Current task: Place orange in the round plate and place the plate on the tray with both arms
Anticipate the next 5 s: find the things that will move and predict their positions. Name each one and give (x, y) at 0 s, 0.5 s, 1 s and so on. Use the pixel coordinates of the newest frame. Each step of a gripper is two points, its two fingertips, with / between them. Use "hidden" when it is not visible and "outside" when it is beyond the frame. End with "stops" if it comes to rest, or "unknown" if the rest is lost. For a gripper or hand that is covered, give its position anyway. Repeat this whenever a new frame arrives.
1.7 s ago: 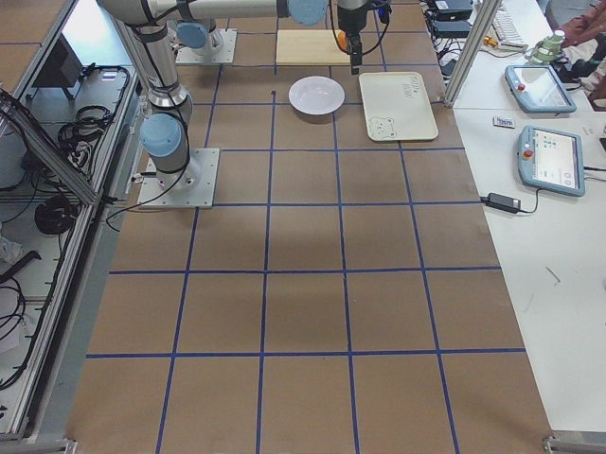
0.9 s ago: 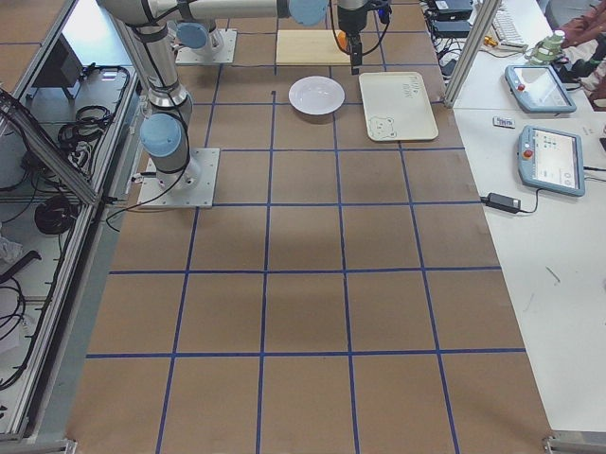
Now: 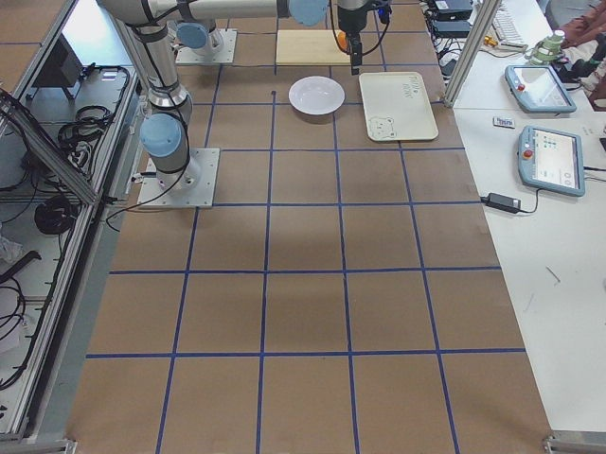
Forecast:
orange: (345, 40) (345, 40) (345, 40) (345, 40) (345, 40) (345, 40) (345, 39) (335, 52) (323, 74) (320, 84) (319, 89)
robot's left gripper: outside outside outside (349, 11)/(349, 24) (349, 30)/(349, 42) (345, 35)/(345, 46) (346, 35)/(346, 43) (335, 48)/(336, 57) (321, 74)/(324, 85) (319, 72)/(323, 86) (334, 30)/(341, 41)

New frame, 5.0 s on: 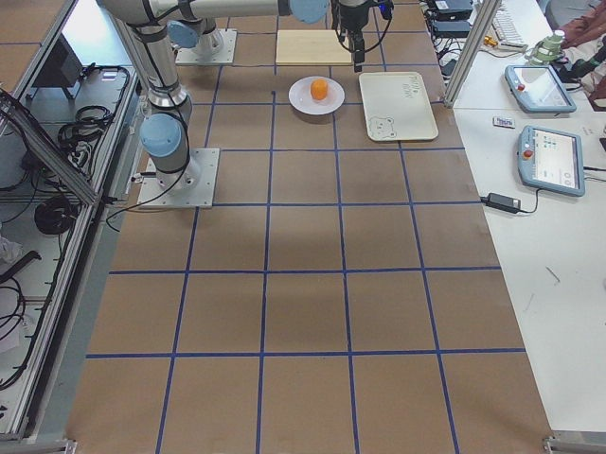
orange: (319, 89) hidden hidden hidden hidden hidden hidden hidden hidden (348, 85) (375, 86)
round white plate: (316, 96) (316, 96) (316, 96) (316, 96) (316, 96) (316, 96) (316, 96) (319, 94) (326, 91) (342, 90) (369, 92)
robot's left gripper: (334, 30)/(341, 41) outside/(339, 6) outside/(324, 1) outside outside stops
robot's right gripper: (354, 53)/(358, 72) (353, 61)/(356, 82) (343, 77)/(340, 99) (329, 85)/(323, 108) (328, 100)/(322, 120) (327, 99)/(320, 120) (320, 95)/(315, 116) (321, 98)/(317, 114) (322, 104)/(321, 106) (334, 97)/(333, 99) (371, 94)/(370, 95)

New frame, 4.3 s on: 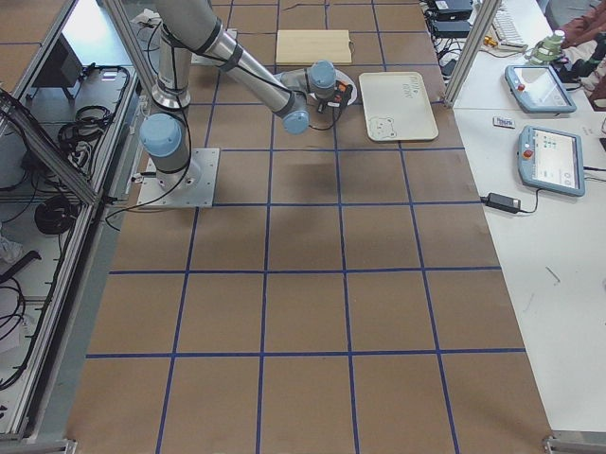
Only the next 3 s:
orange: (336, 85) (363, 85) (390, 86) (413, 87) (412, 93) stops
round white plate: (330, 90) (358, 91) (385, 92) (408, 94) (407, 100) stops
robot's right gripper: (327, 100)/(327, 102) (353, 93)/(352, 95) (391, 98)/(391, 100) (403, 111)/(403, 113) (408, 107)/(403, 119) (399, 109)/(394, 128) (365, 85)/(364, 104)

